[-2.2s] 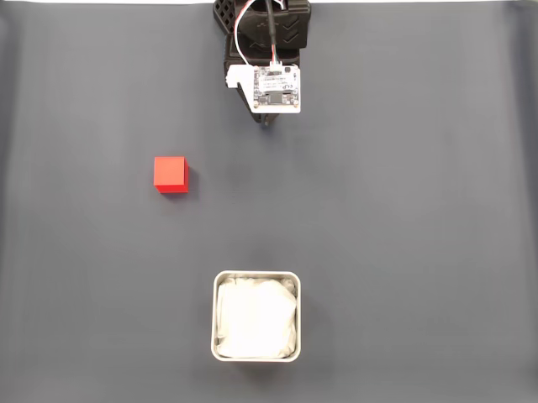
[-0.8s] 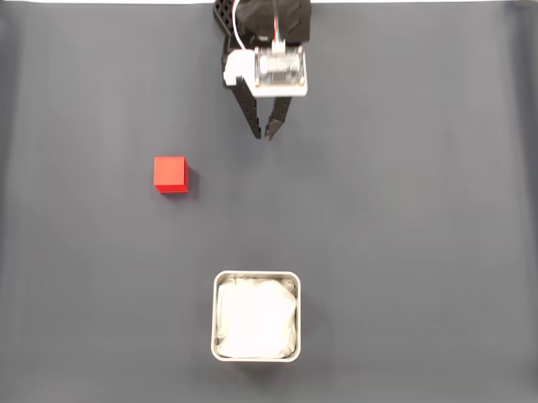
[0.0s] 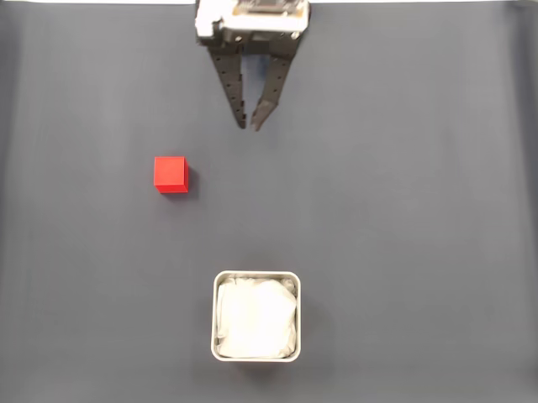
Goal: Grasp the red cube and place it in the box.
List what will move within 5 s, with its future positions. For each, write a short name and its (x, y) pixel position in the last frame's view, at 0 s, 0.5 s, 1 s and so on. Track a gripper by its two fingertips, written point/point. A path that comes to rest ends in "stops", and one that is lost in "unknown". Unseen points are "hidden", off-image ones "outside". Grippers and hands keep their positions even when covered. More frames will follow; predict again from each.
black robot gripper: (243, 128)/(256, 130) (205, 129)/(219, 136) (167, 130)/(183, 141) (147, 138)/(171, 155) (139, 149)/(175, 173) (136, 155)/(186, 184) (139, 155)/(204, 183) (139, 160)/(204, 187) (141, 163)/(206, 190) (144, 166)/(208, 192) (147, 168)/(210, 194)

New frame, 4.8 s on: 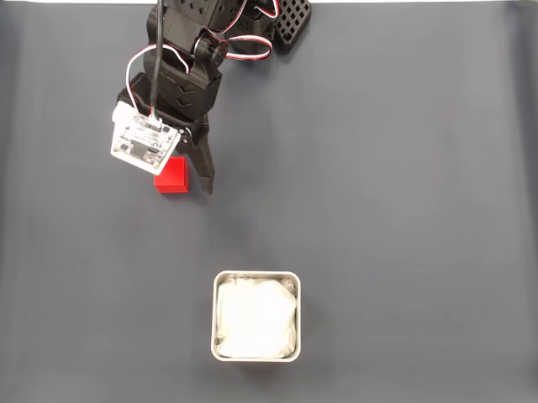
red cube: (171, 174) (171, 174) (176, 175) (177, 176) (175, 175) (176, 175) (180, 191) (194, 204) (214, 231) (233, 258) (247, 282)
black robot gripper: (146, 167)/(209, 194) (149, 169)/(211, 194) (159, 171)/(222, 195) (160, 172)/(217, 193) (160, 173)/(192, 189) (161, 173)/(192, 189) (162, 192)/(200, 204) (175, 209)/(216, 218) (193, 237)/(237, 244) (211, 265)/(257, 270) (224, 287)/(272, 292)

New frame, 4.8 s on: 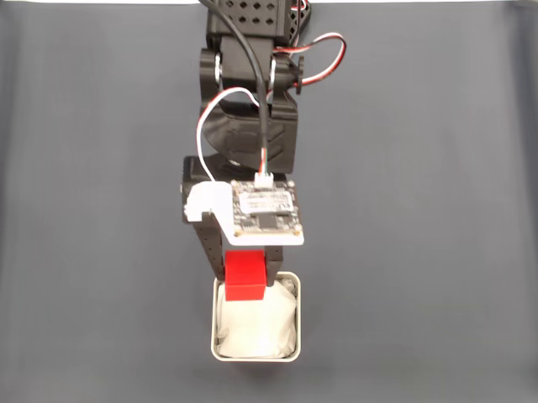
red cube: (245, 275) (250, 293) (254, 302) (257, 307) (259, 311) (253, 315) (248, 318) stops
black robot gripper: (222, 281)/(270, 285) (227, 297)/(275, 303) (231, 306)/(278, 312) (235, 310)/(281, 317) (237, 314)/(288, 319) (238, 317)/(314, 315) (238, 319)/(340, 311) (238, 322)/(340, 314) (238, 283)/(277, 282) (248, 198)/(260, 200) (252, 137)/(261, 139)

